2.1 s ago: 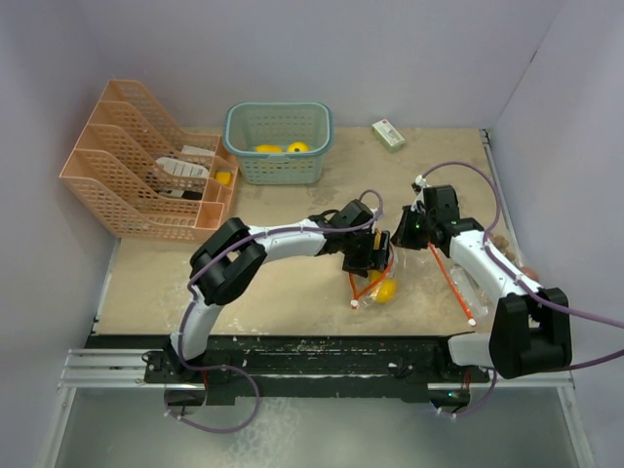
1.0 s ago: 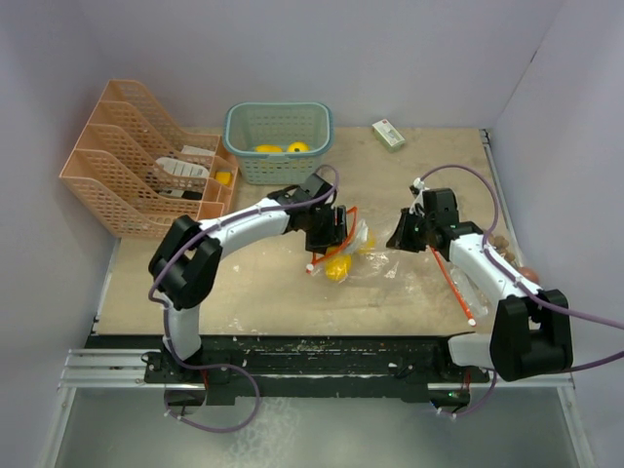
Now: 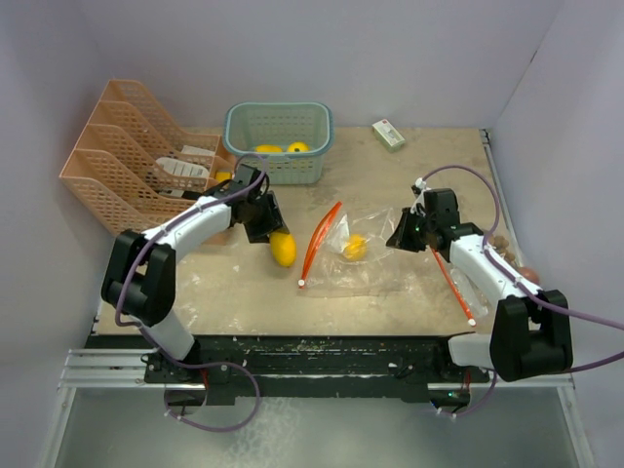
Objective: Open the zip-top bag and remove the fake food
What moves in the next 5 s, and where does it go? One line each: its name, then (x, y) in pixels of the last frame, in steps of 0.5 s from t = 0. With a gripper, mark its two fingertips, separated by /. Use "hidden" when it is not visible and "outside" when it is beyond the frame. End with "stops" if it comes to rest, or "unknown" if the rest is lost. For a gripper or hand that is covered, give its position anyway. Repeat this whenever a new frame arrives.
clear zip-top bag with orange zipper: (353, 254) (353, 254) (353, 254) (353, 254) (353, 254) (354, 254) (359, 259) (365, 264) (370, 269) (374, 273) (372, 274)
yellow fake mango: (283, 248) (287, 214) (285, 176) (281, 153) (280, 144) stops
yellow fake pear: (355, 248) (355, 248) (355, 247) (356, 246) (356, 246) (356, 246) (358, 248) (363, 252) (370, 255) (376, 258) (373, 260)
robot's left gripper: (272, 240)/(288, 233) (274, 208)/(289, 200) (241, 134)/(252, 126) (242, 122)/(257, 110) (287, 211)/(304, 207) (310, 232)/(325, 227) (338, 238)/(357, 233) (352, 254)/(375, 250) (364, 270)/(370, 269) (352, 268)/(364, 268) (341, 241)/(347, 242)

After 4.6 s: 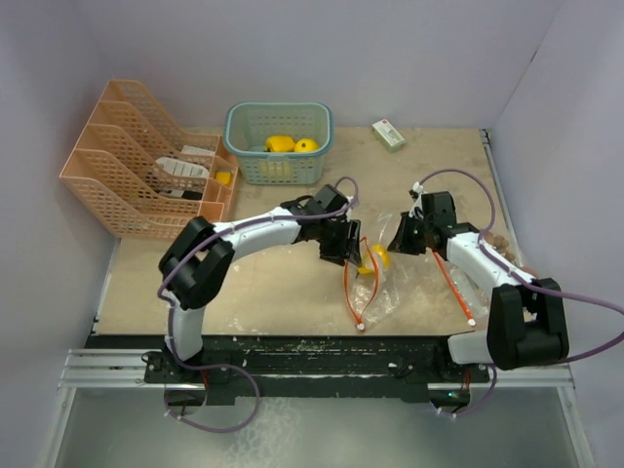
robot's left gripper: (346, 264)/(361, 265) (347, 247)/(351, 247) (361, 273)/(365, 274) (353, 261)/(376, 267) (360, 272)/(375, 277) (362, 278)/(363, 278) (356, 275)/(356, 275) (349, 259)/(351, 260) (355, 276)/(369, 281) (352, 268)/(378, 279) (362, 255)/(387, 266)

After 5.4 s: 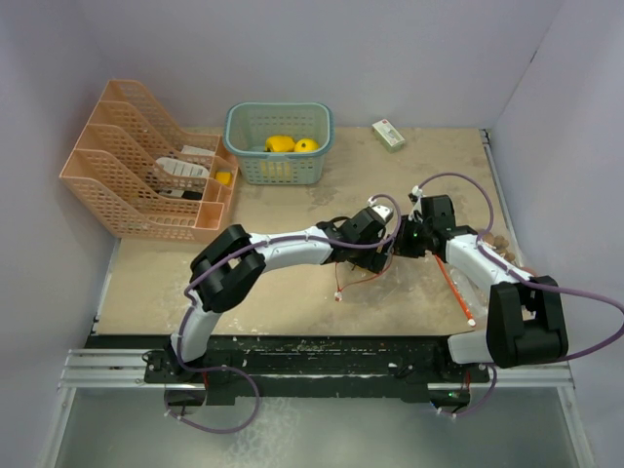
yellow fake pear: hidden hidden (365, 255) (348, 237) (327, 212) (326, 198) (334, 189) (333, 184) (334, 185) (340, 197) (344, 200)
robot's left gripper: (359, 256)/(382, 267) (359, 256)/(382, 268) (344, 253)/(367, 267) (328, 243)/(350, 256) (303, 192)/(316, 195) (278, 130)/(279, 130) (268, 161)/(295, 158) (255, 182)/(283, 179) (228, 181)/(257, 175) (224, 185)/(251, 178) (231, 187)/(256, 180)
robot's right gripper: (387, 251)/(387, 251) (388, 251)/(388, 251) (387, 252)/(387, 252) (388, 252)/(388, 252) (388, 253)/(388, 253) (387, 253)/(387, 253) (381, 205)/(401, 209) (345, 180)/(371, 179) (323, 172)/(347, 169) (326, 186)/(349, 181) (330, 194)/(353, 190)

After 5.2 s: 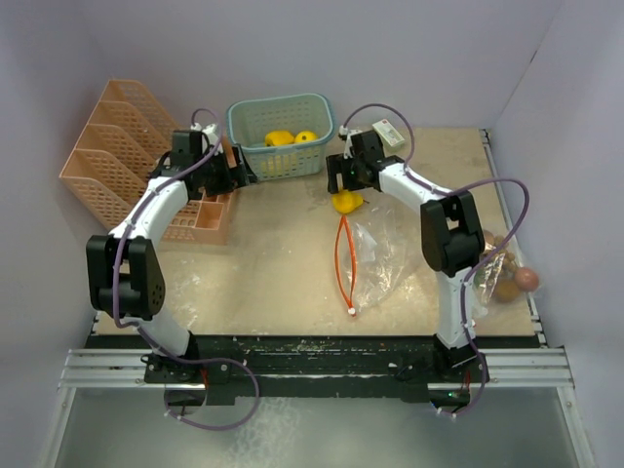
clear zip-top bag with orange zipper: (372, 260) (372, 260) (372, 260) (372, 260) (372, 260) (372, 260) (372, 260) (372, 260) (372, 260) (370, 254) (336, 237)
yellow fake pear: (346, 201) (353, 208) (353, 204) (337, 136) (320, 113) (308, 118) (304, 123) (306, 135) stops
robot's left gripper: (234, 189)/(259, 181) (236, 189)/(260, 181) (236, 189)/(260, 181) (237, 192)/(260, 185) (236, 190)/(260, 183) (238, 191)/(261, 183) (239, 192)/(262, 184) (263, 190)/(286, 187) (328, 219)/(352, 224) (354, 251)/(362, 252) (312, 228)/(313, 228)
robot's right gripper: (330, 189)/(354, 185) (339, 205)/(356, 201) (338, 197)/(356, 194) (326, 111)/(345, 110) (304, 110)/(321, 108) (294, 106)/(309, 103) (291, 105)/(311, 100) (326, 106)/(348, 104) (396, 174)/(423, 185) (428, 196)/(459, 214) (411, 220)/(441, 233)

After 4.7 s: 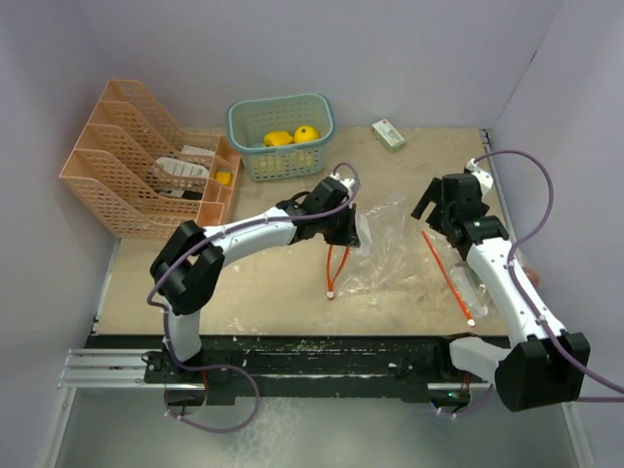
clear zip-top bag with orange zipper: (369, 249) (308, 227) (300, 224) (305, 226) (300, 223) (298, 222) (298, 222) (298, 222) (298, 222) (285, 222) (281, 222)
zip-top bag of brown and red fake food: (483, 276) (483, 276) (469, 266) (451, 253) (430, 245) (425, 243) (423, 244) (417, 241) (401, 237) (334, 214) (343, 219)
robot's left gripper: (358, 244)/(358, 244) (288, 217)/(304, 213) (283, 218)/(303, 213) (304, 222)/(332, 224) (364, 236)/(394, 244) (381, 235)/(410, 243) (386, 226)/(416, 230) (403, 238)/(412, 239) (385, 222)/(385, 222) (350, 184)/(350, 184) (350, 190)/(350, 190)
robot's right gripper: (421, 210)/(451, 226) (409, 229)/(438, 240) (426, 246)/(432, 248) (411, 207)/(411, 207) (380, 202)/(380, 202) (384, 198)/(384, 198) (383, 203)/(383, 203) (385, 198)/(385, 198) (390, 187)/(410, 193) (369, 208)/(391, 201) (360, 218)/(379, 205)

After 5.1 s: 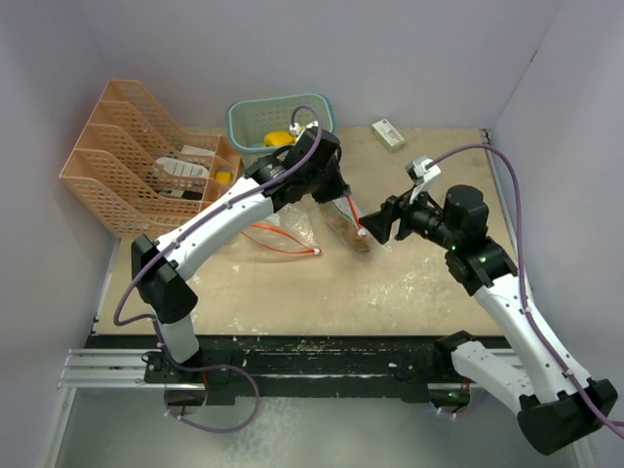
zip-top bag of brown and red fake food: (345, 219) (340, 223) (341, 216) (339, 216) (338, 219) (340, 222) (338, 227) (335, 232) (334, 236) (336, 238) (338, 240)
robot's left gripper: (349, 191)/(349, 191) (351, 184)/(351, 184) (348, 181)/(348, 181) (346, 179)/(346, 179) (345, 179)/(345, 179) (341, 176)/(350, 171) (324, 153)/(350, 149) (340, 131)/(358, 145) (353, 138)/(361, 157) (354, 139)/(362, 158) (357, 160)/(364, 182)
robot's right gripper: (360, 218)/(380, 205) (360, 216)/(382, 200) (354, 217)/(374, 203) (371, 215)/(377, 212) (366, 221)/(371, 217) (360, 217)/(360, 217) (357, 212)/(357, 212) (350, 213)/(350, 213) (359, 207)/(359, 207) (379, 222)/(379, 222) (369, 219)/(369, 219)

